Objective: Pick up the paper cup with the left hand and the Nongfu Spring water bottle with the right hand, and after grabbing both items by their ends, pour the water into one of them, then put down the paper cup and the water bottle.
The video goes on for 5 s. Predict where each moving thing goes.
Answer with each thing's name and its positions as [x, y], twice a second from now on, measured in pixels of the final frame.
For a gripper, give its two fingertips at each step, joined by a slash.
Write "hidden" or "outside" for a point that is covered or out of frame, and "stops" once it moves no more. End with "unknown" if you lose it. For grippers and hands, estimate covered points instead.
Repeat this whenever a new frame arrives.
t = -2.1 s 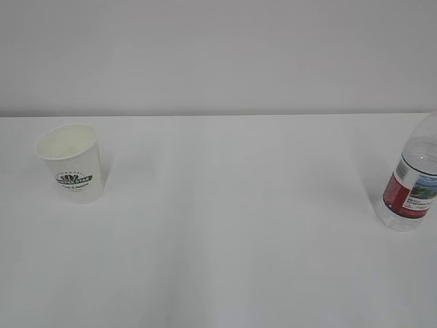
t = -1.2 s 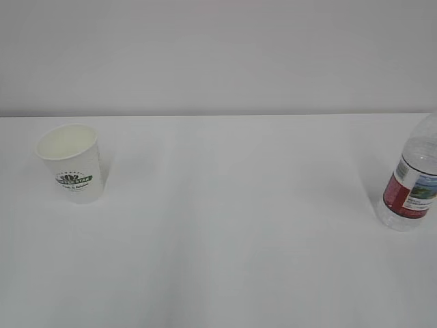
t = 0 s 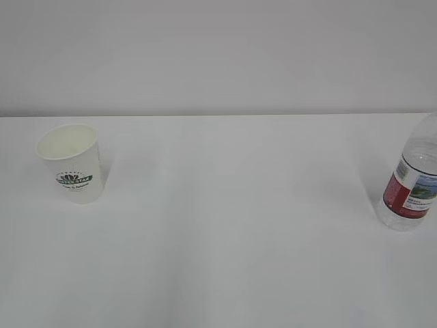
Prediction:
robot's left gripper: outside outside outside outside outside outside outside outside outside/[36, 186] outside/[28, 219] outside/[31, 234]
robot's right gripper: outside outside outside outside outside outside outside [435, 125]/outside [435, 167]/outside [428, 225]/outside [409, 230]/outside

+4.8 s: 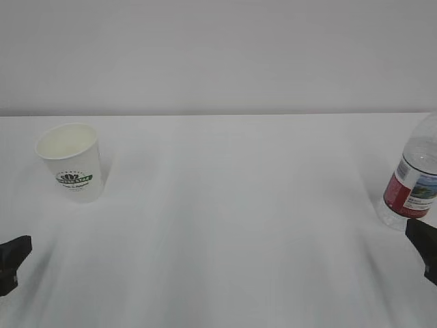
robot's left gripper: outside/[24, 243] outside/[33, 236] outside/[30, 234] outside/[29, 233] outside/[30, 232] [3, 224]/[43, 225] [8, 214]/[49, 215] stops
robot's right gripper: [414, 231]/outside [415, 217]/outside [422, 210]/outside [414, 212]/outside [416, 197]/outside [424, 203]/outside [419, 219]/outside [392, 223]/[434, 217] [399, 220]/outside [400, 212]/outside [399, 184]/outside

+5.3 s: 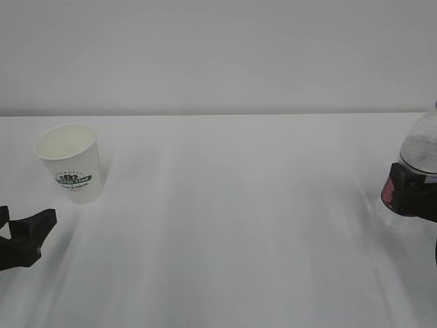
clear water bottle with red label: [414, 169] [414, 169] [414, 169] [415, 169] [414, 168] [413, 160] [418, 142] [412, 136] [403, 135] stops
robot's left gripper: [11, 214]/[50, 216] [11, 214]/[49, 216] [11, 214]/[49, 216] [11, 214]/[49, 216] [11, 214]/[49, 216] [15, 214]/[52, 217] [15, 214]/[52, 217] [16, 214]/[53, 217] [19, 214]/[58, 219] [37, 204]/[79, 208] [41, 180]/[83, 180]
robot's right gripper: [396, 176]/outside [393, 186]/outside [386, 176]/[430, 175] [392, 174]/[427, 173] [389, 179]/[424, 176] [385, 168]/[420, 163] [391, 147]/[427, 140] [382, 147]/[418, 135] [367, 153]/[400, 139] stops

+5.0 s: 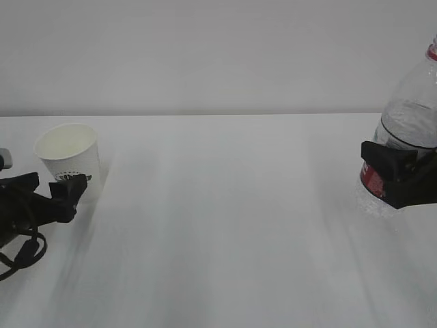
white paper cup with green logo: [71, 163] [71, 163] [71, 163] [71, 163] [71, 163] [71, 163] [71, 163] [71, 163] [70, 158] [70, 154] [73, 152]
robot's left gripper: [41, 180]/[83, 180] [45, 175]/[85, 176] [45, 188]/[81, 192] [41, 181]/[75, 186] [52, 189]/[84, 193] [50, 180]/[81, 183] [47, 181]/[83, 185] [51, 185]/[86, 189] [55, 168]/[90, 172] [64, 171]/[98, 174] [67, 165]/[100, 168]

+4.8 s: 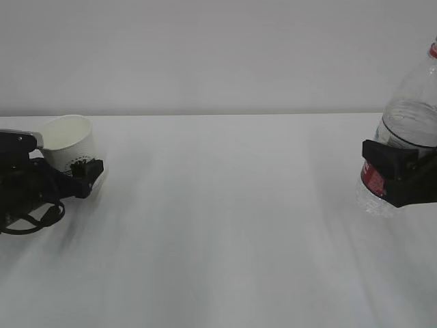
white paper cup with green logo: [71, 152] [78, 152] [90, 145] [103, 144] [118, 150] [133, 157] [158, 175] [191, 200] [225, 226] [241, 232] [240, 227]
clear water bottle with red label: [403, 135] [404, 135] [404, 135] [404, 135] [402, 136] [399, 139] [389, 136] [371, 128] [354, 120] [340, 106] [333, 101]
robot's left gripper: [67, 163]/[100, 166] [80, 169]/[105, 173] [93, 160]/[116, 168] [114, 156]/[133, 168] [128, 155]/[141, 173] [138, 161]/[147, 182] [196, 198]/[201, 229] [235, 233]/[241, 273] [247, 243]/[254, 287] [251, 245]/[257, 291] [253, 231]/[261, 274]
robot's right gripper: [367, 151]/[400, 138] [367, 151]/[401, 138] [367, 151]/[401, 138] [367, 151]/[401, 139] [366, 156]/[399, 143] [362, 161]/[394, 147] [353, 170]/[383, 154] [345, 172]/[373, 154] [315, 166]/[340, 141] [306, 145]/[328, 115] [301, 144]/[317, 108]

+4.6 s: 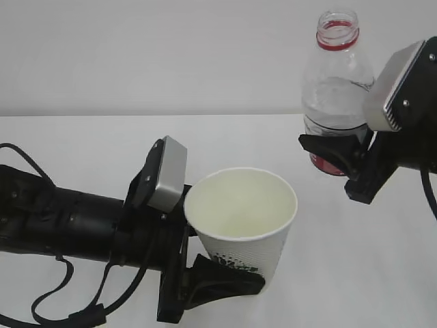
white paper cup with green logo: [241, 228] [240, 227] [240, 226] [241, 227] [243, 230] [253, 241] [256, 245] [256, 249] stops
clear water bottle with red label: [337, 100] [331, 102] [325, 102] [323, 96] [321, 93] [319, 98] [318, 104] [318, 111] [318, 112] [318, 107] [317, 105]
robot's left gripper: [253, 237]/[260, 282] [253, 231]/[261, 274] [249, 232]/[257, 275] [252, 230]/[260, 273] [253, 237]/[260, 282] [267, 255]/[272, 306] [270, 253]/[276, 303] [270, 257]/[274, 309] [270, 261]/[273, 314] stops
robot's right gripper: [304, 142]/[324, 110] [301, 146]/[316, 108] [302, 145]/[315, 105] [302, 125]/[313, 82] [303, 126]/[311, 82] [300, 124]/[306, 79] [297, 124]/[301, 78] [298, 123]/[300, 78] [297, 121]/[297, 76] [297, 110]/[298, 64] [297, 104]/[297, 58]

